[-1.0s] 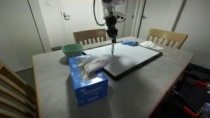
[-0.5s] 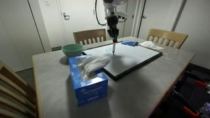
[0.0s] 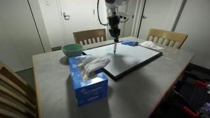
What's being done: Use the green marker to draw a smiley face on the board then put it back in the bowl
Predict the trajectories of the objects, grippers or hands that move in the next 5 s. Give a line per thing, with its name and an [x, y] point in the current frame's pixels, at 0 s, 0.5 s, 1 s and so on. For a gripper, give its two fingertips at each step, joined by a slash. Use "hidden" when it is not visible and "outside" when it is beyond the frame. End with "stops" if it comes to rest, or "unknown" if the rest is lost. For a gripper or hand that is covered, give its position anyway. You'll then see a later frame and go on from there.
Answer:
green marker: [115, 44] [117, 44] [118, 44] [118, 43] [118, 43] [118, 42] [116, 40] [113, 38] [106, 35] [92, 32] [84, 34]
gripper: [117, 42]/[116, 42] [118, 42]/[117, 42] [120, 41]/[119, 42] [120, 41]/[119, 41] [120, 40]/[119, 40] [120, 40]/[119, 40] [120, 39]/[119, 40] [119, 36]/[118, 36] [107, 33]/[106, 33] [93, 28]/[93, 29] [85, 32]/[85, 33]

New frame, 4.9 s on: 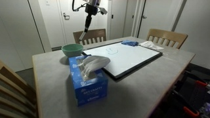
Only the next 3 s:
green marker: [84, 33] [83, 37] [82, 40] [81, 43] [80, 46] [79, 47] [77, 48]
gripper: [86, 31]/[86, 32] [85, 35]/[85, 36] [83, 41]/[83, 42] [82, 43]/[82, 44] [82, 44]/[82, 44] [83, 42]/[83, 44] [88, 37]/[88, 40]

